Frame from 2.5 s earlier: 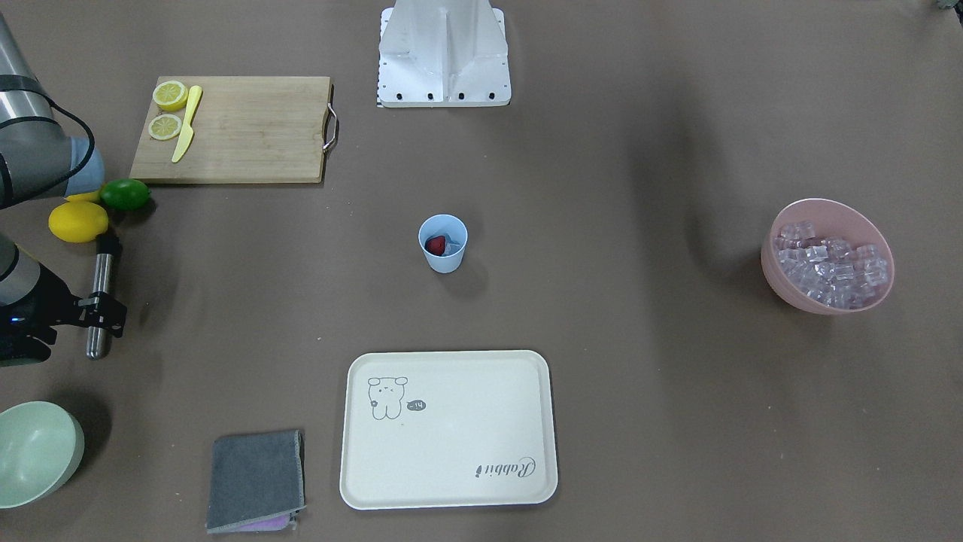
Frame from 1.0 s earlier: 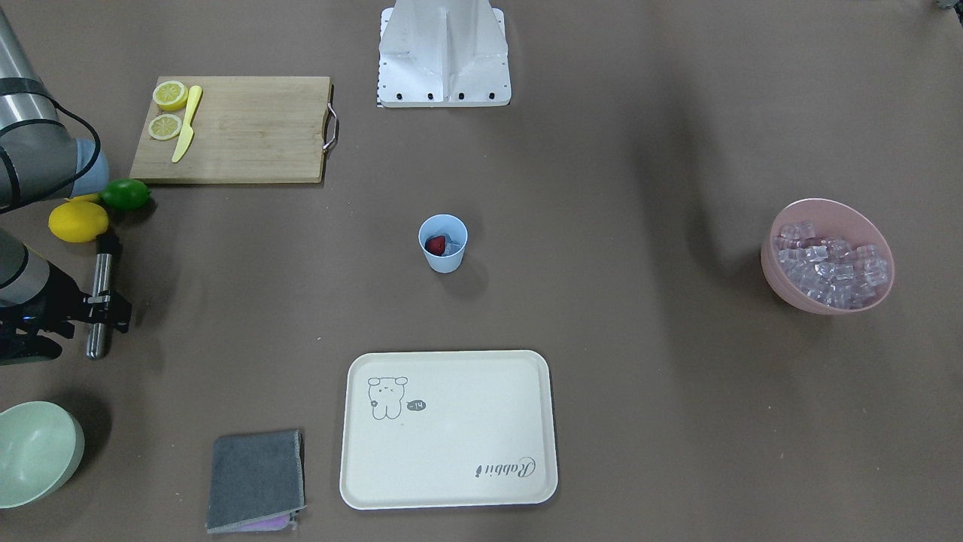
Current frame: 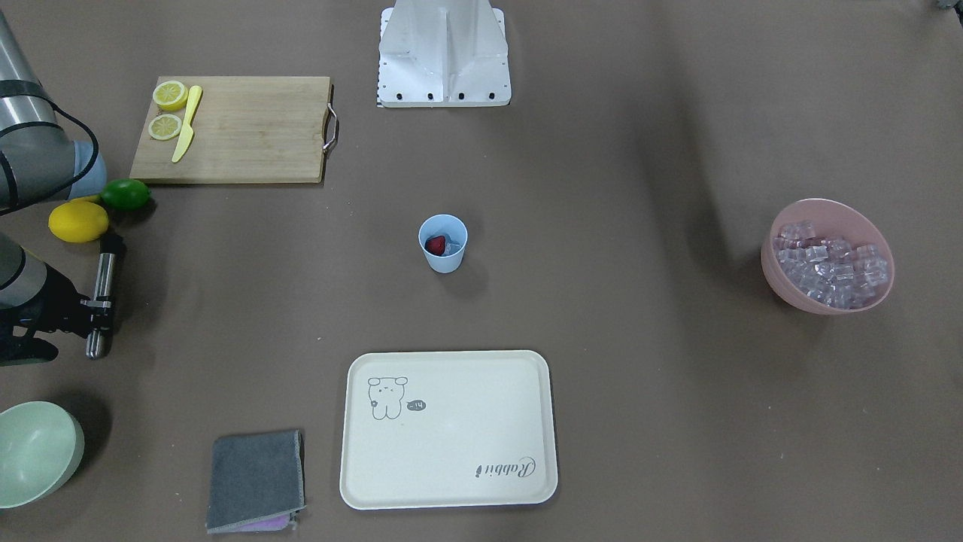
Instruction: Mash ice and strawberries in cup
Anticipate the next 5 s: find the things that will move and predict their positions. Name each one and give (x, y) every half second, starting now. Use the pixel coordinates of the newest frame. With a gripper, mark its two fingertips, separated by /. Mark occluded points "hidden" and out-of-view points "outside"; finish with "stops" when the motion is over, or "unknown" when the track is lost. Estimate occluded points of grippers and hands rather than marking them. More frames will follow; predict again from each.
steel muddler with black tip: (102, 295) (106, 300) (109, 305) (133, 299) (162, 291) (190, 283) (273, 257) (368, 228) (456, 201) (456, 218) (463, 217)
robot's right gripper: (108, 332)/(90, 333) (118, 345)/(100, 348) (116, 339)/(95, 343) (132, 319)/(109, 324) (147, 311)/(123, 319) (200, 296)/(178, 306) (320, 256)/(303, 271) (415, 208)/(403, 225) (485, 188)/(474, 205) (481, 202)/(471, 218) (481, 210)/(471, 225)

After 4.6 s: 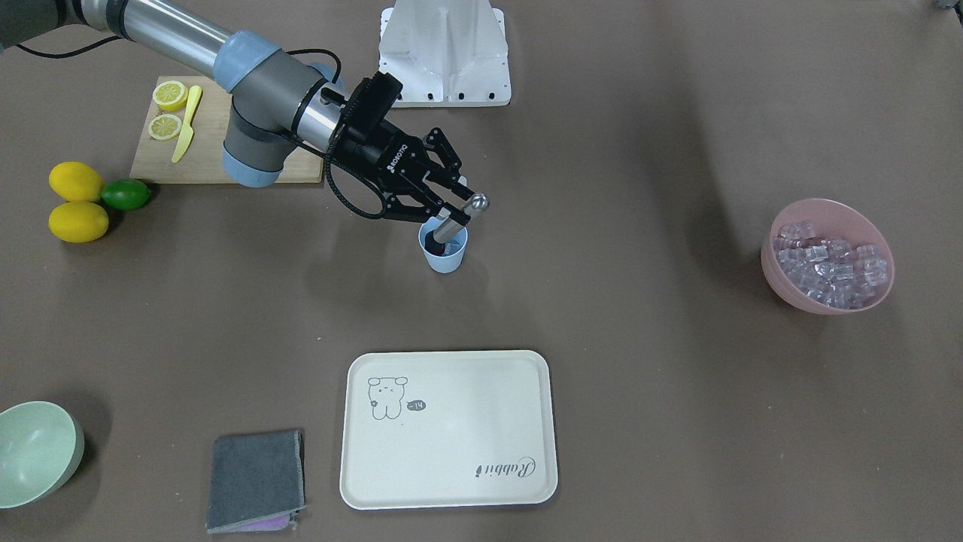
steel muddler with black tip: (456, 223) (466, 215) (472, 202) (469, 194) (456, 216) (460, 221) (456, 216) (403, 215) (350, 214) (282, 228) (211, 246)
robot's right gripper: (479, 206)/(469, 223) (482, 209)/(473, 224) (502, 175)/(492, 192) (490, 187)/(480, 203) (476, 209)/(467, 225) (480, 210)/(470, 225) (497, 197)/(486, 214) (461, 180)/(444, 195) (371, 221)/(353, 227) (282, 254)/(265, 254) (207, 288)/(189, 289)

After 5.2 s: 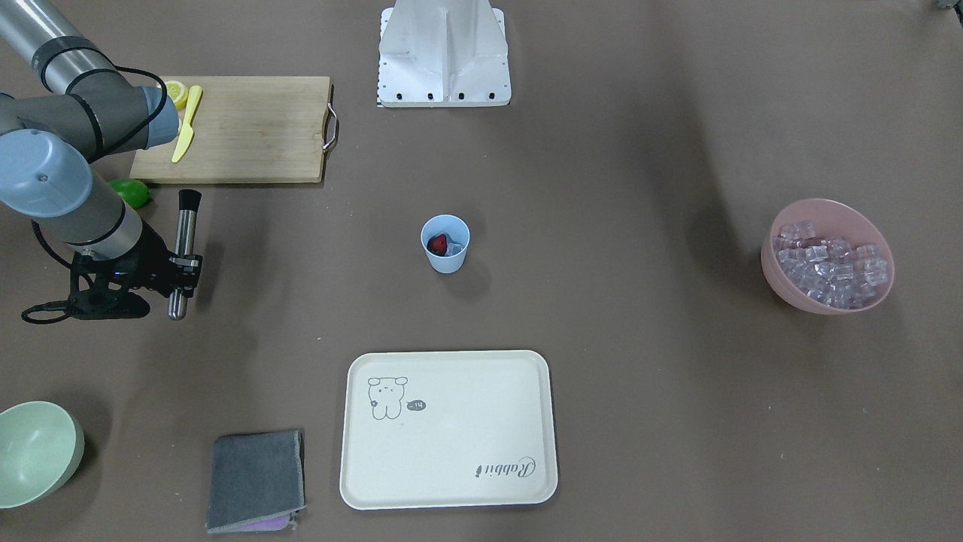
steel muddler with black tip: (184, 253) (166, 261) (170, 266) (177, 271) (184, 275) stops
robot's right gripper: (192, 292)/(174, 292) (170, 299)/(153, 299) (167, 306)/(150, 306) (170, 308)/(153, 308) (186, 312)/(133, 314) (137, 322)/(74, 328) (22, 310)/outside outside outside outside outside

